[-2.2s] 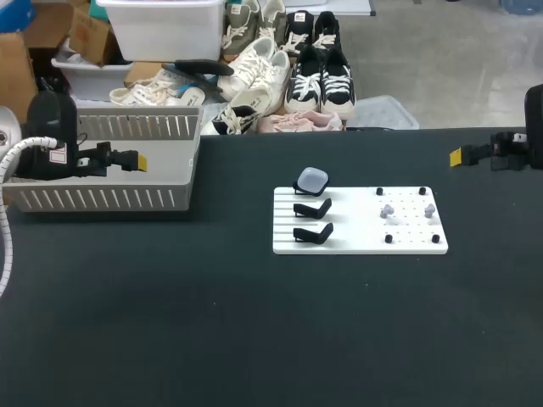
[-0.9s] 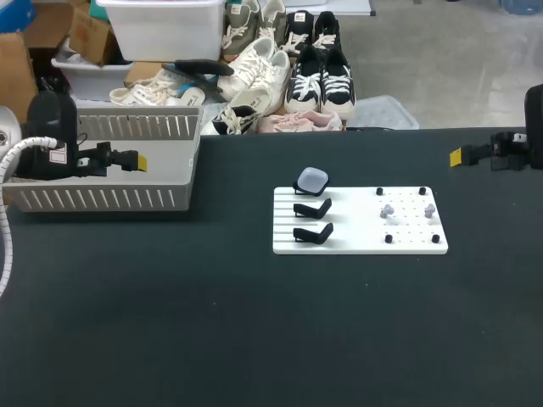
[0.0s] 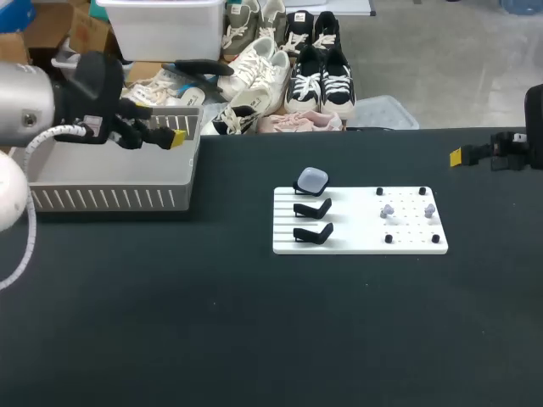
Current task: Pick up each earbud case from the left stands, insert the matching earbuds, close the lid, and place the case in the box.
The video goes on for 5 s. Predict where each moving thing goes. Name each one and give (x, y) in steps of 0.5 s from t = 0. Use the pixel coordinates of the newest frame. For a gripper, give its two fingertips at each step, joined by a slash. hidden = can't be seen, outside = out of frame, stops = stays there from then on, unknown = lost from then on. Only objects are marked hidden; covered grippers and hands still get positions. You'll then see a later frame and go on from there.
lavender earbud case: (312, 180) (312, 180) (312, 180) (312, 180) (312, 180) (312, 180) (312, 180) (312, 180) (312, 180) (311, 177) (304, 161)
robot's left gripper: (151, 113)/(182, 137) (198, 110)/(213, 145) (241, 129)/(248, 164) (272, 144)/(275, 176) (289, 160)/(289, 185) (296, 167)/(296, 185) (300, 169)/(301, 187) (305, 173)/(306, 188) (308, 175)/(308, 189) (309, 178)/(309, 186) (299, 159)/(299, 168)

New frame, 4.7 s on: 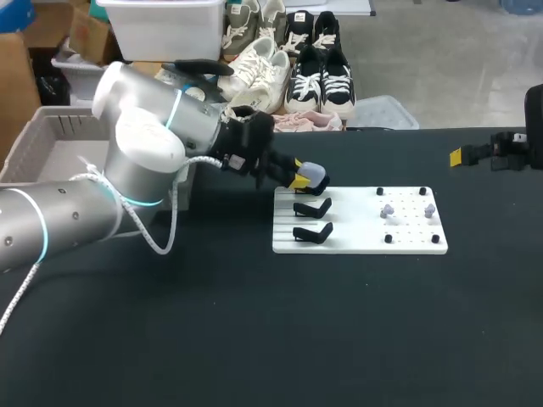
lavender earbud case: (311, 175) (300, 153) (290, 157) (286, 160) (292, 167) (305, 177) (312, 177) (316, 175) (317, 178) stops
robot's left gripper: (306, 173)/(306, 182) (297, 151)/(296, 161) (288, 157)/(287, 168) (282, 160)/(283, 171) (284, 163)/(286, 174) (305, 176)/(305, 187) (311, 177)/(310, 188) (314, 173)/(313, 184) (318, 177)/(317, 188) stops
robot's right gripper: (454, 161)/(491, 164) (454, 161)/(491, 164) (454, 161)/(491, 164) (454, 161)/(491, 164) (454, 161)/(491, 164) (453, 161)/(491, 164) (421, 176)/(457, 165) (387, 189)/(423, 171) (364, 192)/(400, 174) (346, 196)/(382, 178) (327, 192)/(363, 176)

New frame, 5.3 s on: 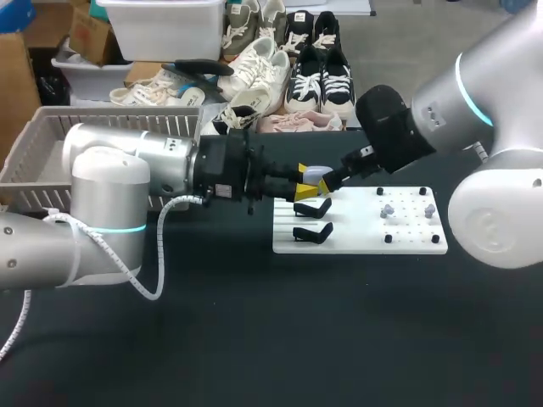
robot's right gripper: (324, 189)/(360, 173) (324, 186)/(360, 171) (323, 178)/(359, 163) (337, 161)/(375, 144) (400, 185)/(443, 165) (420, 214)/(465, 189) (425, 213)/(458, 199) (421, 208)/(444, 200) (422, 211)/(443, 205) (425, 212)/(443, 206) (427, 213)/(442, 209)

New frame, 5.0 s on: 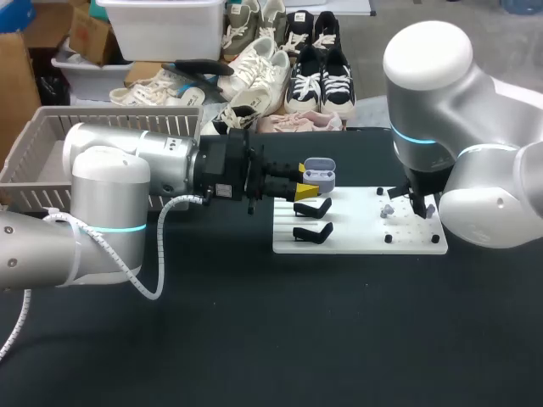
lavender earbud: (430, 209) (429, 207) (428, 205) (427, 203) (423, 198) (419, 196) (414, 194) (408, 193) (385, 172) (347, 160) (331, 162)
robot's right gripper: (427, 213)/(442, 209) (430, 212)/(438, 210) (429, 209)/(437, 206) (425, 209)/(433, 206) (415, 200)/(423, 197) (416, 196)/(425, 194) (419, 202)/(428, 202) (415, 200)/(424, 201) (384, 174)/(393, 175) (345, 160)/(354, 161) (329, 165)/(338, 165)

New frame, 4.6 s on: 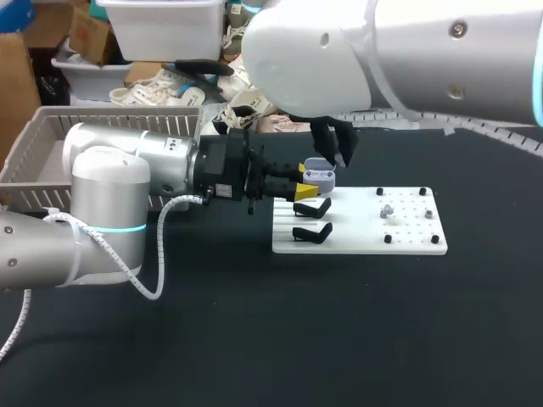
lavender earbud: (339, 159) (329, 163) (327, 163) (325, 164) (326, 167) (326, 170) (327, 172) stops
robot's right gripper: (339, 162)/(348, 163) (329, 164)/(338, 164) (326, 161)/(335, 161) (324, 165)/(333, 165) (326, 169)/(334, 169) (327, 171)/(335, 171) (327, 173)/(335, 172) (326, 173)/(334, 173) (323, 174)/(333, 174) (316, 172)/(336, 172) (335, 151)/(357, 153)

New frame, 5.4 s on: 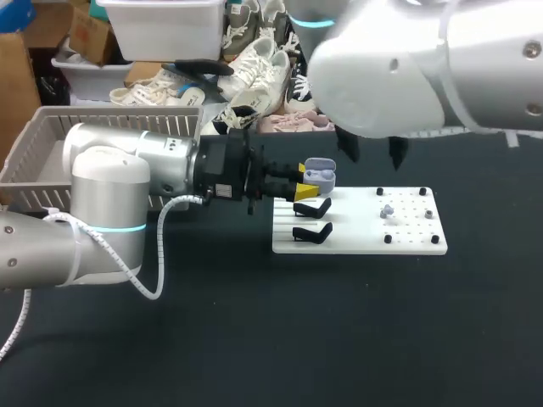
lavender earbud: (388, 210) (388, 210) (388, 210) (388, 210) (388, 210) (388, 210) (388, 210) (388, 210) (391, 208) (396, 204) (400, 202)
robot's right gripper: (364, 161)/(400, 166) (387, 174)/(414, 181) (386, 195)/(411, 203) (388, 202)/(410, 209) (385, 202)/(404, 209) (387, 206)/(403, 213) (385, 208)/(400, 214) (385, 209)/(398, 214) (386, 211)/(394, 214) (390, 205)/(398, 208) (402, 197)/(410, 198)

